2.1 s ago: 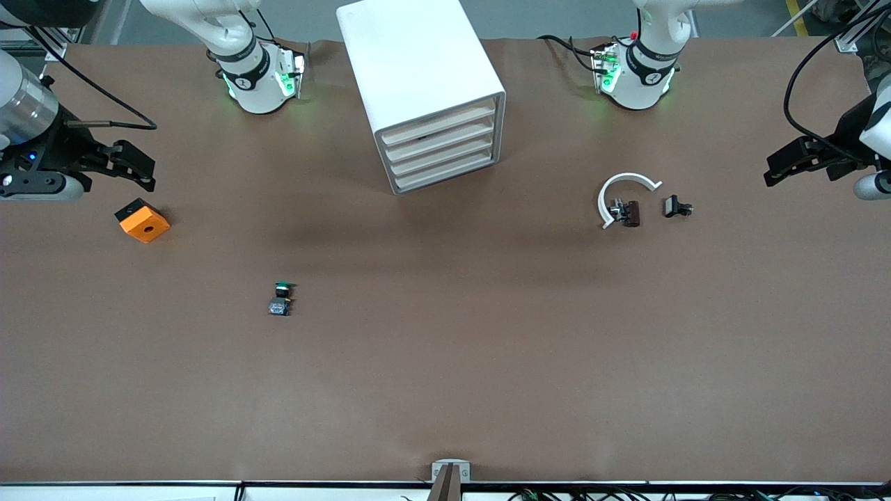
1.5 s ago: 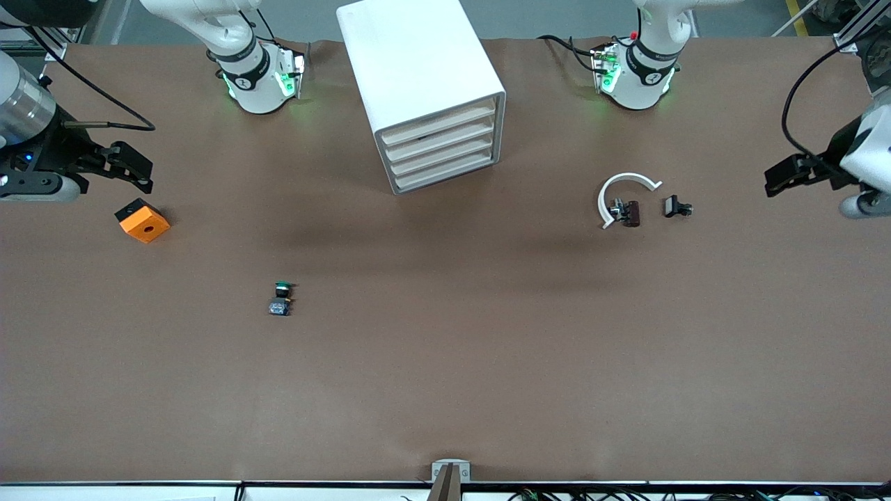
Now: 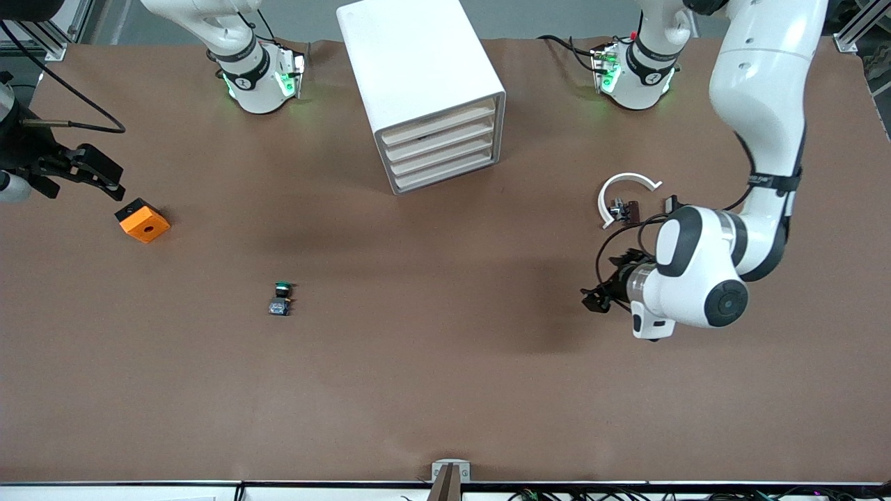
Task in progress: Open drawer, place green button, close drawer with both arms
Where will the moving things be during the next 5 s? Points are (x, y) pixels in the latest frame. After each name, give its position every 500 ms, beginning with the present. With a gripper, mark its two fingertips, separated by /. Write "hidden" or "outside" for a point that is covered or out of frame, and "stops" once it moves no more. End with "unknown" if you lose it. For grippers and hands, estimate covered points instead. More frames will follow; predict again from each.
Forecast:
white drawer: (433, 134) (433, 134) (433, 134) (433, 134) (433, 134) (433, 134) (436, 140) (453, 175) (457, 188) stops
robot's left gripper: (584, 290)/(609, 261) (546, 282)/(557, 245) (495, 251)/(498, 216) (468, 215)/(464, 184) (454, 175)/(451, 156) (442, 157)/(441, 147) (444, 158)/(443, 155) (467, 207)/(466, 204) (469, 234)/(466, 220) (484, 268)/(478, 237) (543, 311)/(532, 277)
robot's right gripper: (60, 193)/(120, 196) (56, 194)/(117, 196) (62, 196)/(121, 199) (81, 202)/(140, 203) (124, 215)/(180, 213) (169, 235)/(221, 229) (209, 268)/(254, 262) (228, 289)/(269, 284) (249, 296)/(286, 292) (260, 303)/(296, 301) (267, 305)/(293, 304)

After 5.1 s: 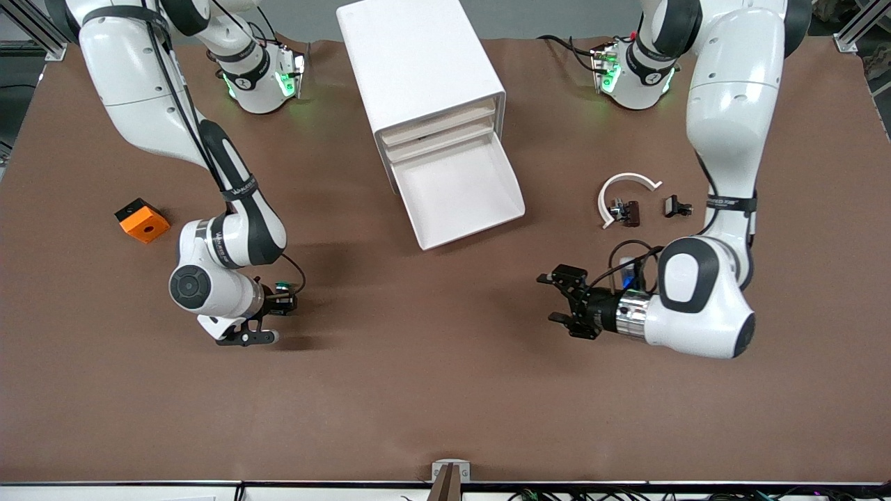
green push button: (281, 299) (279, 298) (320, 270) (365, 241) (410, 211) (430, 205) (445, 202) (456, 200) stops
robot's left gripper: (549, 313)/(538, 279) (614, 326)/(606, 287) (657, 331)/(652, 287) (678, 328)/(689, 284) (687, 321)/(714, 286) (680, 311)/(714, 285) (649, 298)/(686, 278) (595, 274)/(634, 263) (543, 261)/(580, 253) (500, 245)/(535, 234) (482, 238)/(515, 227)
robot's right gripper: (268, 306)/(291, 305) (270, 308)/(286, 307) (279, 270)/(296, 274) (345, 220)/(360, 230) (395, 196)/(408, 208) (435, 190)/(445, 204) (443, 194)/(452, 207) (445, 194)/(455, 207) (441, 182)/(464, 211) (374, 165)/(406, 198) (245, 168)/(292, 187)

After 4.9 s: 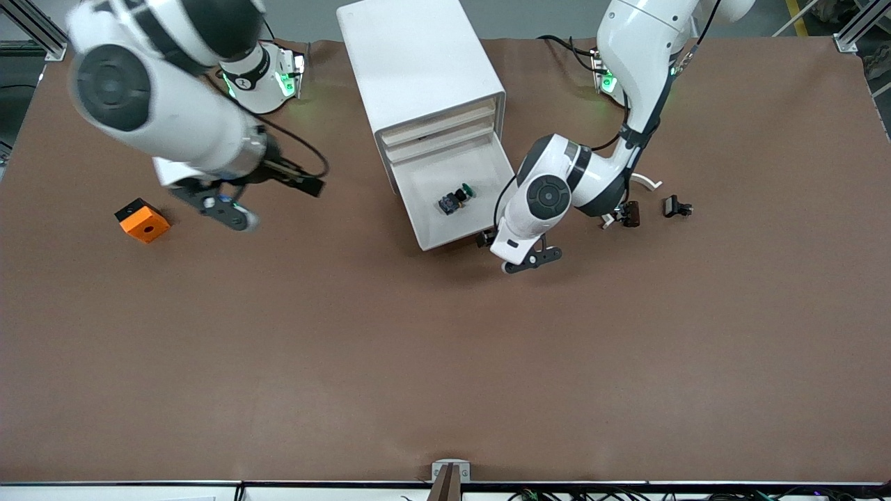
white drawer: (457, 188) (445, 163) (434, 138) stops
robot's left gripper: (486, 241)/(520, 230) (458, 217)/(491, 205) (437, 184)/(469, 172) (429, 171)/(461, 158) (442, 203)/(473, 186) (530, 287)/(557, 262) (630, 318)/(662, 290) (732, 302)/(773, 280) (782, 262)/(833, 242) (795, 193)/(850, 180) (766, 155)/(822, 147)
robot's right gripper: (271, 163)/(315, 186) (156, 188)/(208, 190) (106, 200)/(159, 196) (94, 200)/(149, 197) (83, 212)/(140, 206) (63, 215)/(122, 209) stops

